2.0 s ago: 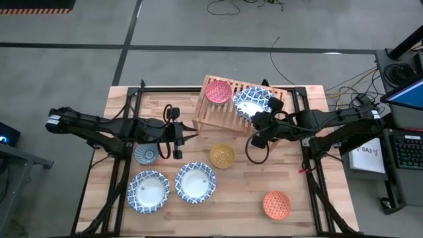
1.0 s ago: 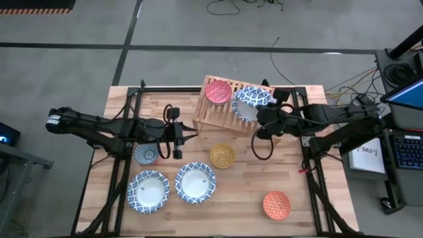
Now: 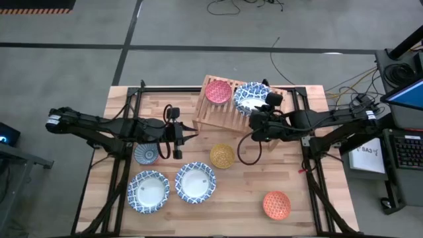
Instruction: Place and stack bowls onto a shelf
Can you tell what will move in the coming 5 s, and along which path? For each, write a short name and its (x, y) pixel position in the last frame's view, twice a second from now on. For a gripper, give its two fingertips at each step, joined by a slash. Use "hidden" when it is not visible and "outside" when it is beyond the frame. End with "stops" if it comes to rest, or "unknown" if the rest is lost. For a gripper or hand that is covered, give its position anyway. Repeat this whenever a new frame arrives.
robot's left gripper: (198, 131)/(198, 133) (198, 131)/(198, 133) (198, 131)/(198, 133) (198, 131)/(198, 134) (198, 131)/(198, 134) (198, 131)/(198, 134) (198, 131)/(198, 134) (196, 134)/(197, 137) (201, 141)/(201, 143) (212, 155)/(212, 157) (220, 164)/(220, 168)
robot's right gripper: (253, 111)/(255, 107) (251, 119)/(254, 111) (257, 116)/(259, 108) (258, 111)/(261, 104) (251, 113)/(253, 111) (255, 114)/(255, 114) (255, 116)/(255, 116) (253, 135)/(253, 135) (252, 148)/(252, 148) (260, 149)/(260, 149) (269, 144)/(269, 144)

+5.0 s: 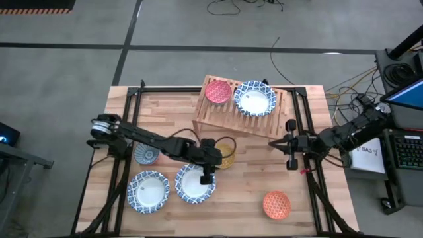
yellow patterned bowl: (222, 156) (222, 156) (222, 156) (224, 157) (229, 154) (230, 132) (225, 99) (217, 78) (219, 84) (218, 90) (218, 90)
robot's left gripper: (220, 164)/(220, 168) (221, 162)/(221, 171) (221, 168)/(221, 171) (223, 170)/(223, 170) (225, 171)/(225, 171) (222, 148)/(222, 148) (220, 111)/(220, 111) (215, 92)/(215, 92) (217, 97)/(217, 97) (216, 102)/(216, 102) (215, 101)/(215, 104)

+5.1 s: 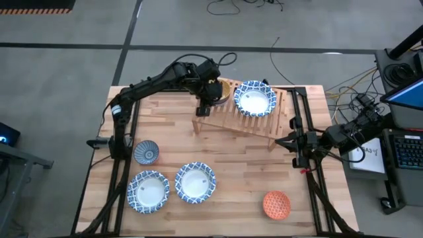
blue and white patterned plate: (195, 182) (195, 182) (195, 182) (195, 182) (195, 182) (201, 177) (212, 170) (216, 168) (217, 168) (218, 169) (224, 163)
robot's left gripper: (215, 100)/(215, 105) (200, 106)/(200, 112) (193, 140)/(193, 147) (192, 157)/(193, 163) (190, 163)/(191, 168) (195, 166)/(195, 166) (207, 154)/(207, 154) (211, 150)/(211, 150) (213, 153)/(213, 153) (214, 153)/(214, 154) (210, 136)/(211, 145)
robot's right gripper: (271, 145)/(271, 145) (271, 144)/(271, 144) (270, 143)/(270, 143) (271, 142)/(271, 142) (271, 142)/(271, 142) (268, 141)/(268, 141) (252, 147)/(252, 147) (234, 160)/(236, 152) (224, 159)/(227, 152) (225, 157)/(225, 156) (227, 152)/(227, 152)

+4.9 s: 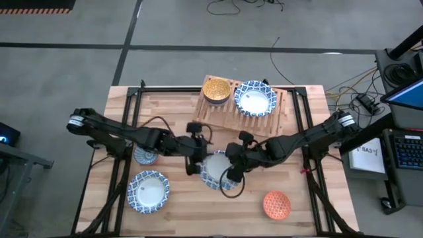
blue and white patterned plate: (221, 170) (237, 133) (247, 108) (254, 94) stops
blue striped bowl: (147, 153) (147, 153) (147, 153) (147, 153) (147, 153) (147, 153) (147, 153) (147, 153) (149, 150) (152, 148) (159, 140)
robot's left gripper: (213, 144)/(213, 151) (201, 128)/(202, 137) (191, 120)/(194, 128) (187, 120)/(191, 127) (188, 120)/(191, 128) (182, 132)/(185, 139) (168, 151)/(171, 156) (159, 153)/(162, 157) (155, 157)/(160, 161) (160, 157)/(161, 158) (169, 149)/(169, 149)
robot's right gripper: (226, 154)/(226, 154) (246, 116)/(246, 116) (269, 80)/(269, 80) (263, 81)/(265, 80) (270, 79)/(276, 77) (267, 99)/(270, 94) (259, 124)/(260, 118) (255, 133)/(257, 127) (254, 137)/(255, 131) stops

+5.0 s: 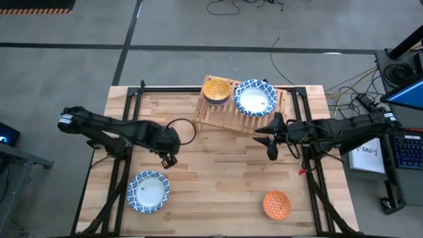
blue striped bowl: (159, 140) (177, 106) (198, 92) (206, 83) (212, 81) (215, 85) (217, 87) stops
robot's left gripper: (169, 149)/(169, 149) (184, 121)/(184, 121) (193, 107)/(193, 107) (200, 96)/(200, 96) (207, 95)/(207, 95) (209, 96)/(209, 97) (212, 96)/(211, 98) (211, 95)/(211, 101) (208, 114)/(208, 120) (197, 134)/(197, 141) (188, 142)/(189, 147)
robot's right gripper: (253, 138)/(255, 131) (253, 138)/(255, 131) (253, 138)/(255, 131) (254, 138)/(255, 131) (253, 138)/(255, 131) (254, 138)/(255, 131) (254, 138)/(255, 131) (254, 138)/(255, 132) (253, 139)/(254, 133) (251, 142)/(252, 136) (247, 152)/(247, 146)

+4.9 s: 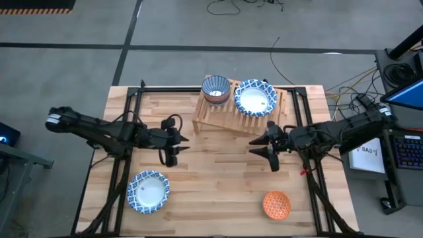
orange patterned bowl: (276, 205) (276, 205) (276, 205) (276, 205) (276, 205) (276, 205) (276, 205) (277, 205) (276, 204) (268, 197) (234, 167)
robot's left gripper: (189, 141)/(190, 146) (186, 145)/(187, 150) (177, 161)/(179, 166) (177, 163)/(178, 167) (179, 156)/(180, 160) (181, 151)/(182, 156) (183, 149)/(184, 154) (185, 144)/(186, 150) (185, 143)/(186, 149) (185, 143)/(186, 149) (181, 123)/(183, 128)
robot's right gripper: (249, 150)/(249, 144) (234, 156)/(235, 149) (221, 162)/(220, 154) (223, 162)/(222, 155) (225, 162)/(225, 155) (230, 176)/(231, 171) (242, 203)/(246, 199) (265, 207)/(270, 203) (259, 208)/(265, 203) (262, 209)/(262, 209) (232, 186)/(232, 186)

